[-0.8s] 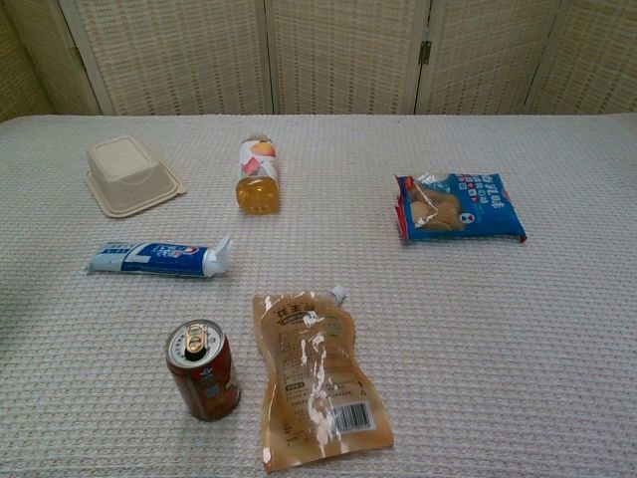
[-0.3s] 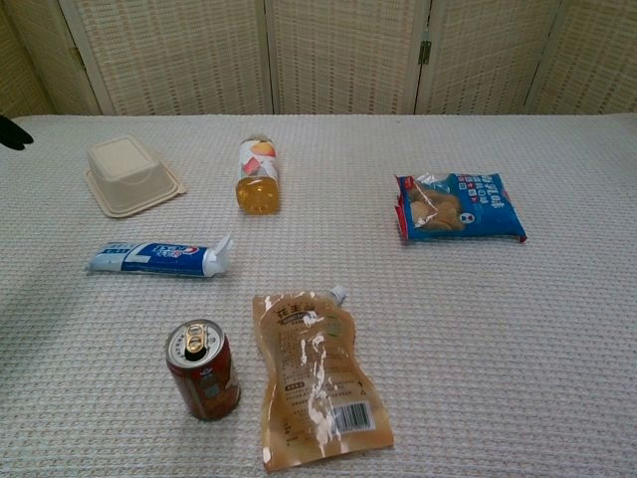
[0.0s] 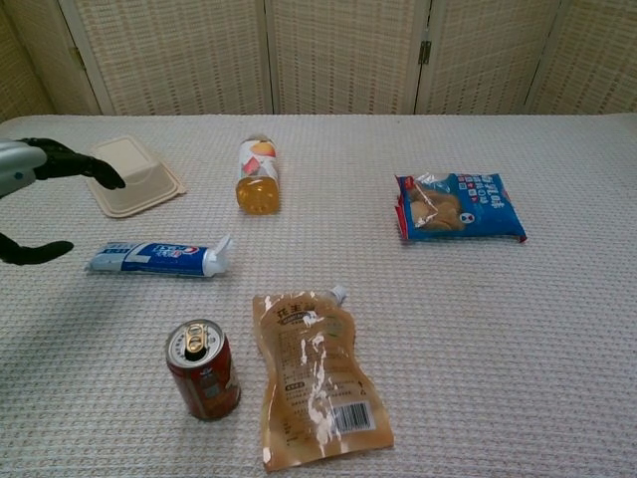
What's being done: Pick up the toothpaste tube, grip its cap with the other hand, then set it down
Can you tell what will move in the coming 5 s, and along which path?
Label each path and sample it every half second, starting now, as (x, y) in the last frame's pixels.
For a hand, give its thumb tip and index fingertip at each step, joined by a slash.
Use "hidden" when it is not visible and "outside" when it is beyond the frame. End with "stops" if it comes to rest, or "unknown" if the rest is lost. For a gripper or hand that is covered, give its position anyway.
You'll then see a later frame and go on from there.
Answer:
blue and white toothpaste tube: (161, 258) (161, 258) (161, 258) (169, 252) (204, 213) (263, 194) (280, 198) (270, 193) (275, 163) (292, 151) (295, 137)
left robot hand: (73, 245)/(124, 185) (137, 266)/(172, 229) (136, 266)/(157, 245) (145, 261)/(159, 239) (183, 225)/(195, 200) (235, 212)/(248, 180) (250, 216)/(265, 184) (240, 211)/(254, 178) (239, 190)/(250, 150) (259, 181)/(270, 138) (267, 164)/(277, 122)
right robot hand: outside outside outside outside outside (486, 154)/(409, 82) (419, 172)/(348, 105) (438, 200)/(370, 139) (446, 162)/(370, 69) (369, 67)/(320, 0) (296, 56)/(274, 0)

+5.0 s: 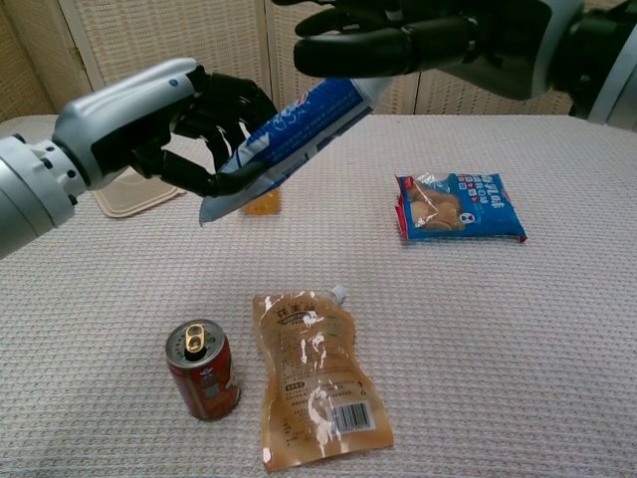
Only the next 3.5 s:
blue and white toothpaste tube: (295, 137) (297, 135) (294, 131) (292, 125) (275, 145) (233, 191) (189, 237) (179, 256)
left robot hand: (267, 164)/(277, 122) (270, 164)/(279, 119) (272, 160)/(279, 113) (274, 149)/(279, 102) (257, 164)/(266, 121) (219, 203)/(234, 170) (174, 231)/(196, 195) (149, 231)/(183, 174)
right robot hand: (296, 56)/(274, 0) (263, 27)/(256, 0) (256, 6)/(252, 0) (267, 4)/(257, 0) outside outside outside (583, 85)/(577, 1)

